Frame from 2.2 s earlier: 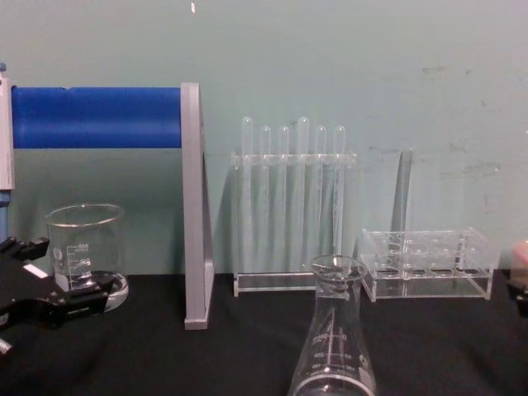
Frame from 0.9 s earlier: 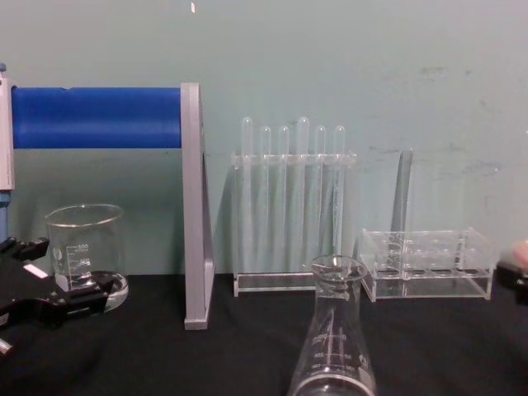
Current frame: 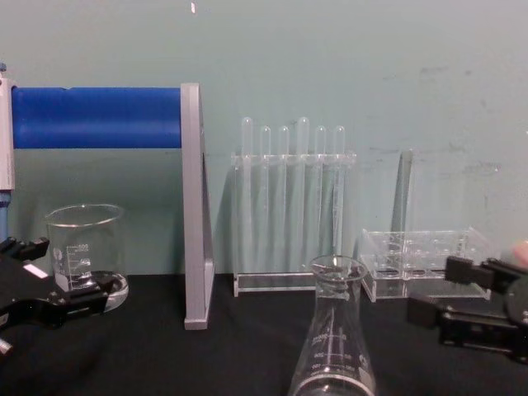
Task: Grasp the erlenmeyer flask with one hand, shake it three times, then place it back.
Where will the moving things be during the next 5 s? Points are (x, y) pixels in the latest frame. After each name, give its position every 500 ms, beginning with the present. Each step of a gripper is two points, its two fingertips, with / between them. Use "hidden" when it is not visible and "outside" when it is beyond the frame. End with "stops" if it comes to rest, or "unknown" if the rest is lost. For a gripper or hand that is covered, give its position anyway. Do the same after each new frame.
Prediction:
glass erlenmeyer flask: (333, 356) (333, 356) (333, 356) (333, 356) (333, 356) (333, 356) (334, 356) (335, 355) (363, 311) (397, 255) (424, 211)
robot's right gripper: (410, 303)/(448, 265) (356, 306)/(391, 269) (332, 309)/(368, 272) (312, 307)/(348, 271) (307, 307)/(345, 271) (308, 307)/(345, 271) (311, 300)/(339, 274) (317, 295)/(335, 279) (326, 253)/(344, 239) (376, 135)/(403, 131) (425, 142)/(455, 140)

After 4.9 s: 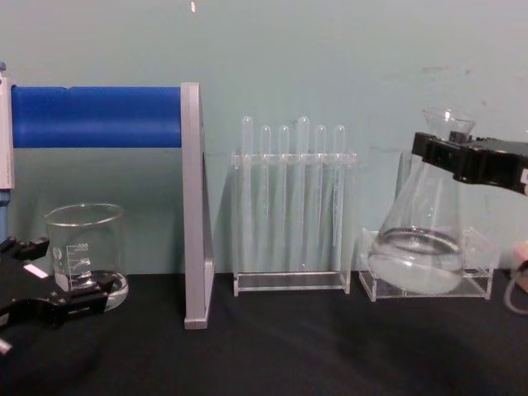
glass erlenmeyer flask: (425, 211) (371, 221) (284, 236) (306, 236) (408, 225) (402, 226) (298, 235) (361, 228) (444, 225) (398, 227) (276, 245)
robot's right gripper: (423, 141)/(452, 139) (379, 144)/(408, 140) (233, 170)/(263, 161) (320, 157)/(350, 151) (492, 148)/(525, 144) (398, 155)/(429, 149) (248, 169)/(278, 161) (351, 152)/(380, 146) (487, 156)/(519, 151) (378, 159)/(407, 153) (235, 176)/(264, 167)

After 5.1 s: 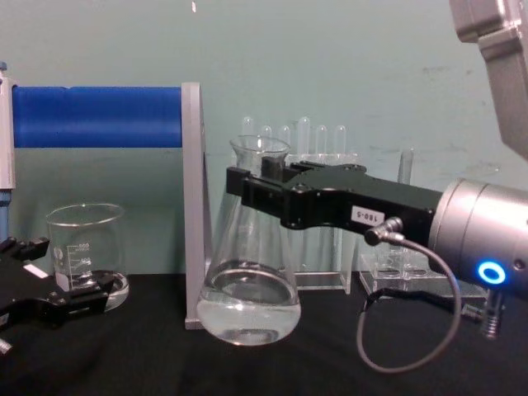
glass erlenmeyer flask: (252, 249) (404, 223) (477, 224) (379, 238) (342, 245) (330, 251) (320, 287) (318, 307) (315, 328) (313, 348) (313, 358)
robot's right gripper: (235, 175)/(264, 166) (401, 155)/(430, 150) (488, 157)/(519, 153) (360, 170)/(388, 163) (311, 174)/(339, 166) (317, 181)/(343, 172) (303, 216)/(326, 202) (293, 255)/(313, 238) (291, 283)/(310, 263) (290, 291)/(309, 271) (290, 301)/(309, 281)

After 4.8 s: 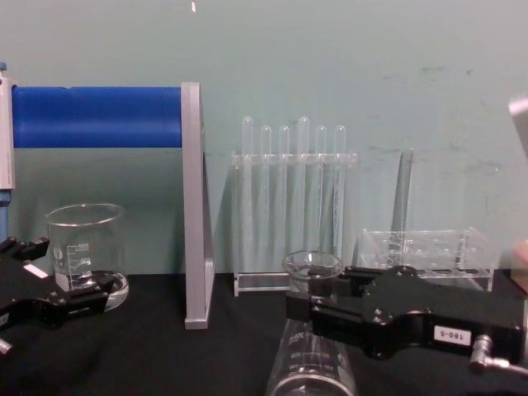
glass erlenmeyer flask: (313, 354) (314, 362) stops
robot's right gripper: (290, 296)/(309, 277) (290, 305)/(309, 285) (294, 310)/(313, 291) (296, 309)/(315, 290) (296, 310)/(315, 291) (292, 318)/(319, 291) (286, 325)/(327, 283) (287, 327)/(328, 284) (322, 350)/(360, 303) (431, 313)/(477, 277) (457, 271)/(517, 252)

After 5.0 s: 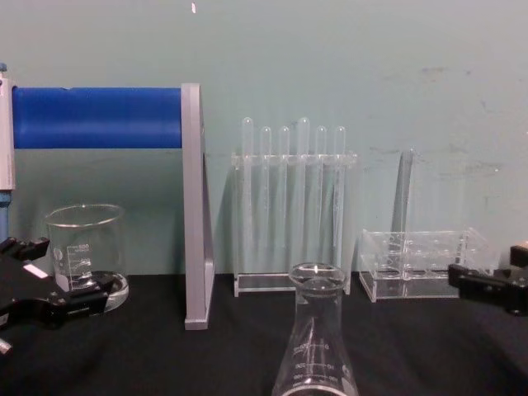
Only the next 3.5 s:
robot's right gripper: (454, 272)/(514, 253) (410, 294)/(467, 278) (404, 296)/(459, 280) stops

